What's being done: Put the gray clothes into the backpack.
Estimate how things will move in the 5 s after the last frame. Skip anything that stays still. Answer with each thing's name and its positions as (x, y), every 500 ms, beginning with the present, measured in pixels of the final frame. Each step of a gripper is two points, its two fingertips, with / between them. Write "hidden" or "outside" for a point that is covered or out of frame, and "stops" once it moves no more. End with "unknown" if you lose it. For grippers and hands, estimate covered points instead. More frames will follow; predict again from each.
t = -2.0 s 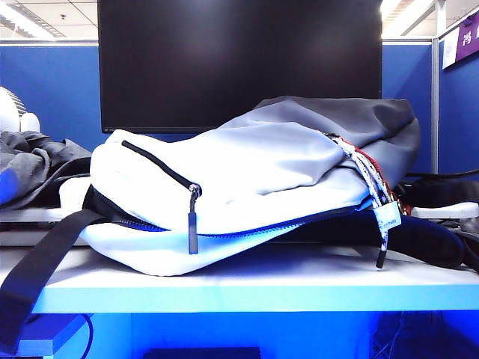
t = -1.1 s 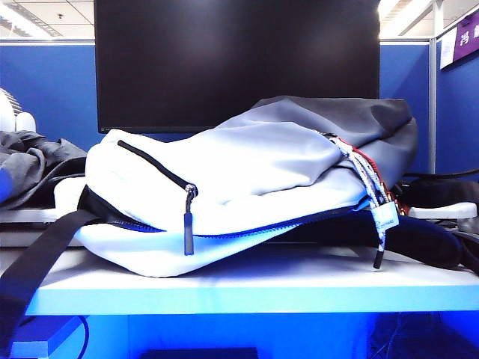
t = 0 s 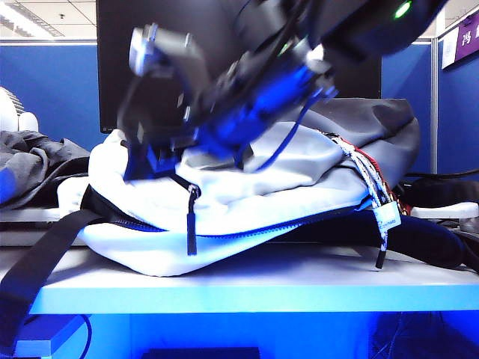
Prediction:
white and gray backpack: (244, 182) (239, 180) (227, 159) (222, 157) (219, 152) (220, 150) (223, 149) stops
gray clothes: (34, 168) (34, 168) (34, 168) (34, 168) (32, 169) (32, 168) (53, 129) (84, 72) (115, 140) (143, 154) (151, 153)
robot's left gripper: outside outside outside outside outside (1, 174)/(9, 172) (50, 70)/(54, 68) (65, 7)/(68, 2) (161, 100)/(165, 97) (184, 115)/(187, 111) (183, 108)/(202, 67)
robot's right gripper: (126, 178)/(183, 168) (168, 140)/(171, 141) (200, 22)/(201, 25) (185, 10)/(186, 13) outside outside outside outside outside outside outside

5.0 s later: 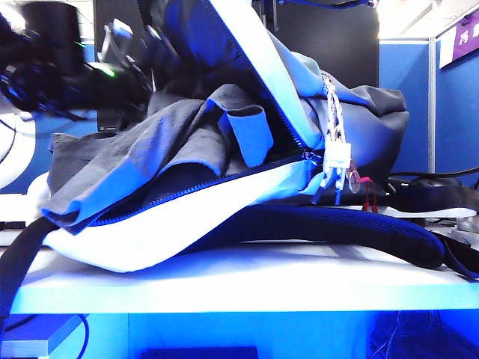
white and gray backpack: (222, 146) (222, 146) (224, 150) (227, 161) (230, 172) stops
gray clothes: (151, 153) (147, 155) (144, 160) (129, 179) (115, 198) (112, 203) stops
robot's left gripper: (183, 108)/(203, 69) (156, 88)/(151, 31) (59, 56)/outside (44, 5)/outside outside outside outside outside outside outside outside
robot's right gripper: outside outside outside outside/(190, 21) outside outside outside outside outside (451, 15)/(451, 15) (459, 102)/(460, 102)

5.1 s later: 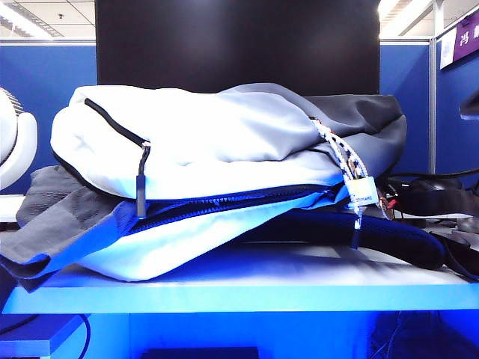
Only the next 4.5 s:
robot's right gripper: (462, 113)/(462, 113) (464, 123)/(465, 123) (464, 123)/(465, 123) (464, 123)/(465, 123) (464, 123)/(465, 123) (464, 123)/(465, 123) (464, 123)/(465, 123) outside outside outside

